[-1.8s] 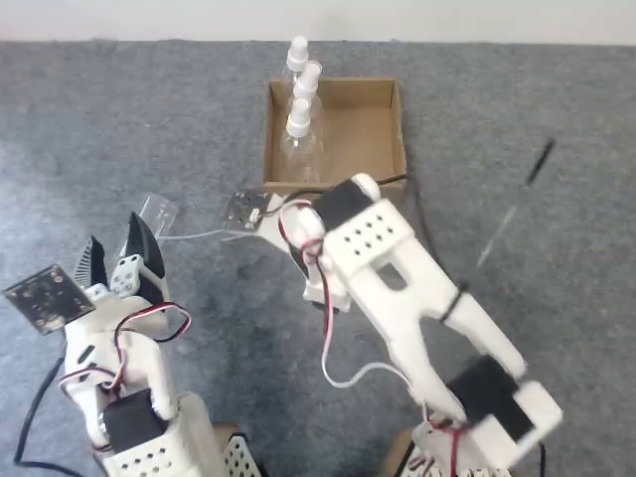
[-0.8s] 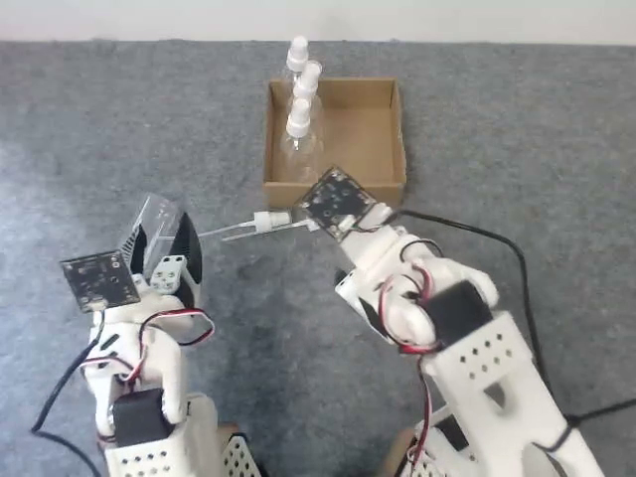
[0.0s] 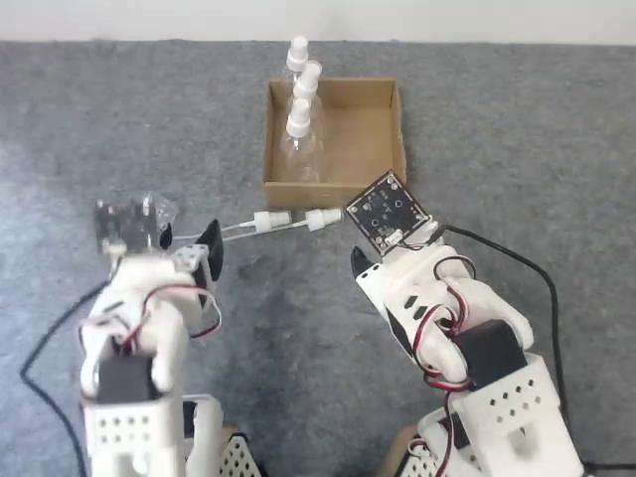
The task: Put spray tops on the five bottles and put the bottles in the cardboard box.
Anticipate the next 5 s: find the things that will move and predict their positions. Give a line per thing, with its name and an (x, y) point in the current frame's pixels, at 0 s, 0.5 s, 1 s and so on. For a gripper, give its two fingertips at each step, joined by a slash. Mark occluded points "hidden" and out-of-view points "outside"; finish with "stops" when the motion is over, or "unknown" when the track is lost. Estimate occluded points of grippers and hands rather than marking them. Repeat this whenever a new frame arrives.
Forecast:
white spray top with straight tube: (296, 224) (296, 224) (296, 224) (296, 224) (296, 226) (297, 233) (287, 243) (283, 249) stops
white spray top with curved tube: (241, 227) (241, 227) (241, 227) (241, 226) (244, 230) (252, 246) (255, 256) (254, 258) (255, 257) hidden hidden
left gripper: (169, 223)/(217, 219) (193, 229)/(242, 231) (209, 223)/(259, 229) (210, 213)/(256, 223) (204, 230)/(245, 246) (203, 252)/(240, 271) (199, 279)/(233, 298) (191, 282)/(227, 298) (184, 266)/(225, 279) (224, 264)/(264, 280) (243, 264)/(279, 284)
right gripper: (355, 246)/(396, 223) (355, 246)/(396, 223) (354, 247)/(396, 223) (353, 247)/(395, 224) (353, 247)/(395, 224) (353, 247)/(395, 224) (353, 247)/(395, 224) (358, 244)/(400, 221) (367, 238)/(410, 217) (376, 230)/(419, 210) (376, 230)/(419, 210)

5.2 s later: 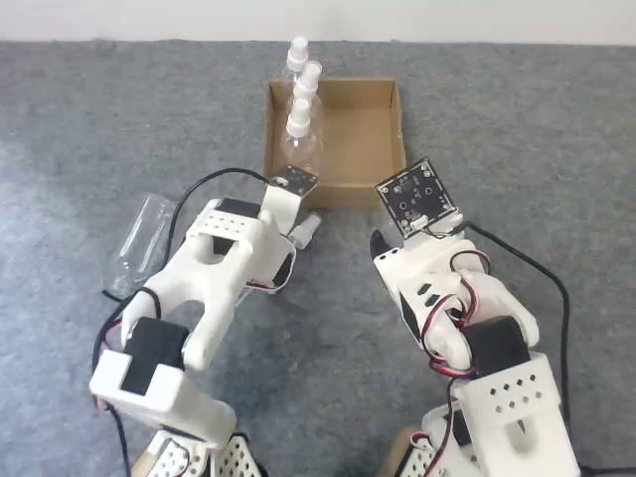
white spray top with straight tube: (286, 251) (287, 251) (289, 254) (285, 253) (275, 249) (247, 262) (221, 281) (229, 290) (237, 299) (238, 301) (232, 294)
white spray top with curved tube: hidden hidden hidden hidden hidden (233, 243) (219, 238) hidden hidden hidden hidden
left gripper: (242, 263)/(278, 284) (241, 261)/(276, 282) (239, 267)/(273, 288) (245, 270)/(270, 287) (253, 272)/(267, 280) (212, 292)/(225, 301) (170, 294)/(197, 316) (195, 282)/(225, 303) (220, 271)/(254, 290) (231, 263)/(265, 279) (236, 260)/(261, 271)

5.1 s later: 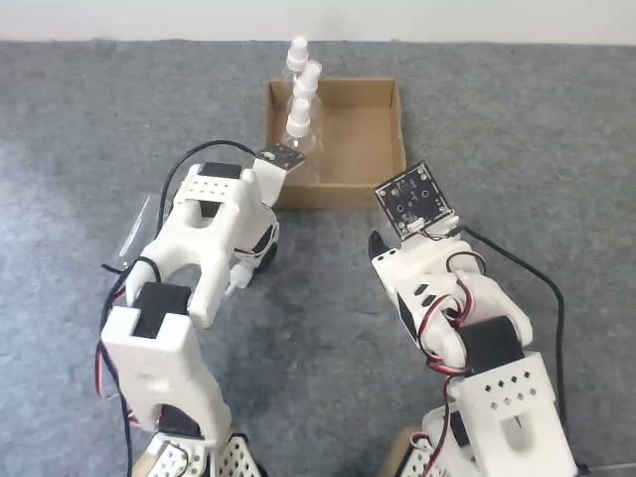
clear plastic bottle: hidden hidden hidden hidden hidden (371, 241) (371, 250) (346, 266) (333, 265) (315, 283) (315, 283)
white spray top with straight tube: (231, 292) (226, 285) (221, 270) hidden (189, 238) (168, 223) (166, 227) (159, 215) (164, 204) (215, 222) (225, 226)
left gripper: (237, 259)/(259, 269) (234, 254)/(253, 263) (220, 236)/(241, 245) (208, 214)/(232, 220) (186, 187)/(213, 189) (145, 179)/(176, 176) (135, 186)/(166, 183) (123, 177)/(155, 171) (117, 175)/(152, 168) (177, 183)/(211, 185) (189, 185)/(224, 188)
right gripper: (374, 231)/(417, 211) (374, 231)/(417, 211) (374, 231)/(417, 211) (371, 231)/(415, 211) (360, 233)/(404, 212) (341, 233)/(386, 212) (334, 240)/(379, 216) (305, 259)/(345, 225) (292, 265)/(329, 228) (276, 291)/(308, 248) (276, 291)/(308, 248)

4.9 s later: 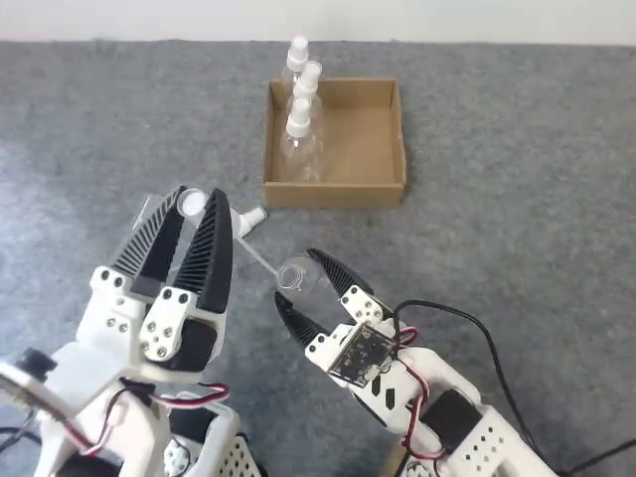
clear plastic bottle: (315, 283) (315, 283) (315, 283) (317, 281) (324, 276) (328, 274) (333, 270) (333, 269) (331, 269) (331, 267) (329, 262)
white spray top with straight tube: (221, 225) (243, 231) (257, 234) (282, 243) (294, 248) (305, 252) (305, 259) (300, 259) (300, 259) (302, 256) (313, 250)
left gripper: (184, 185)/(219, 188) (211, 187)/(243, 191) (230, 190)/(260, 194) (262, 203)/(291, 211) (275, 210)/(303, 219) (291, 219)/(319, 230) (258, 210)/(298, 223) (232, 200)/(277, 210) (148, 188)/(193, 178) (194, 203)/(234, 198) (258, 217)/(292, 233)
right gripper: (276, 291)/(308, 248) (276, 291)/(308, 248) (276, 291)/(308, 248) (279, 289)/(311, 246) (285, 282)/(318, 240) (289, 278)/(322, 236) (292, 273)/(328, 232) (293, 272)/(329, 232) (293, 272)/(329, 232) (292, 268)/(329, 230) (295, 265)/(332, 227)

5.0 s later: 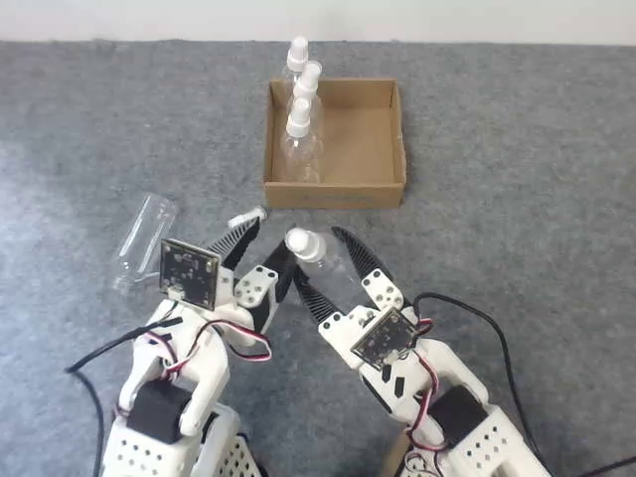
clear plastic bottle: (329, 262) (328, 262) (327, 261) (321, 255) (317, 253) (314, 254) (312, 254) (299, 259) (300, 268) (304, 268) (330, 245)
white spray top with straight tube: (313, 250) (319, 261) (326, 271) (330, 273) (332, 276) (332, 278) (332, 280) (322, 285) (314, 287) (316, 283) (345, 262)
left gripper: (258, 217)/(292, 233) (268, 222)/(304, 236) (278, 227)/(316, 240) (283, 234)/(322, 247) (266, 233)/(305, 243) (235, 226)/(272, 230) (203, 219)/(240, 217) (211, 217)/(247, 215) (231, 222)/(266, 224) (232, 226)/(267, 229) (209, 229)/(244, 228)
right gripper: (295, 265)/(332, 227) (296, 265)/(332, 227) (296, 265)/(333, 228) (296, 265)/(333, 228) (296, 267)/(333, 230) (297, 270)/(332, 233) (297, 274)/(332, 237) (282, 282)/(318, 242) (277, 287)/(312, 247) (281, 284)/(316, 244) (308, 257)/(350, 223)

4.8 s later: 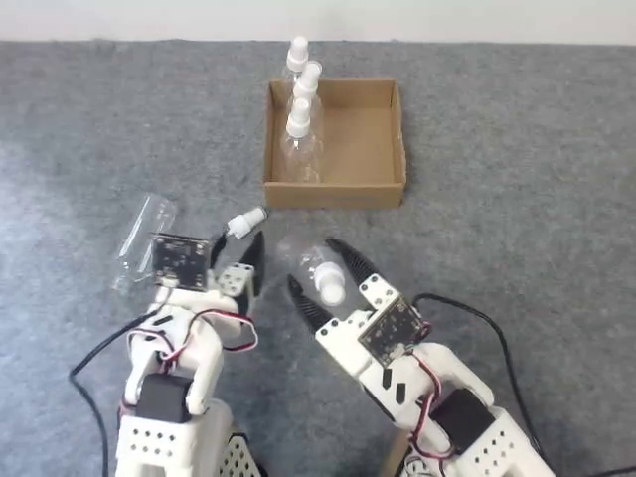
clear plastic bottle: (308, 261) (362, 222) (369, 185) (374, 144) hidden hidden hidden hidden hidden hidden hidden
white spray top with straight tube: (323, 276) (377, 241) (380, 197) (376, 137) (363, 95) (370, 76) hidden hidden (378, 58) hidden hidden
left gripper: (226, 230)/(261, 231) (184, 227)/(219, 224) (176, 227)/(211, 223) stops
right gripper: (288, 275)/(326, 238) (339, 230)/(386, 199) (342, 186)/(393, 157) (349, 132)/(398, 112) (342, 104)/(387, 89) (353, 91)/(396, 78) (359, 87)/(401, 79) (361, 87)/(402, 80) (359, 89)/(403, 82) (358, 95)/(404, 88) (357, 102)/(405, 95)

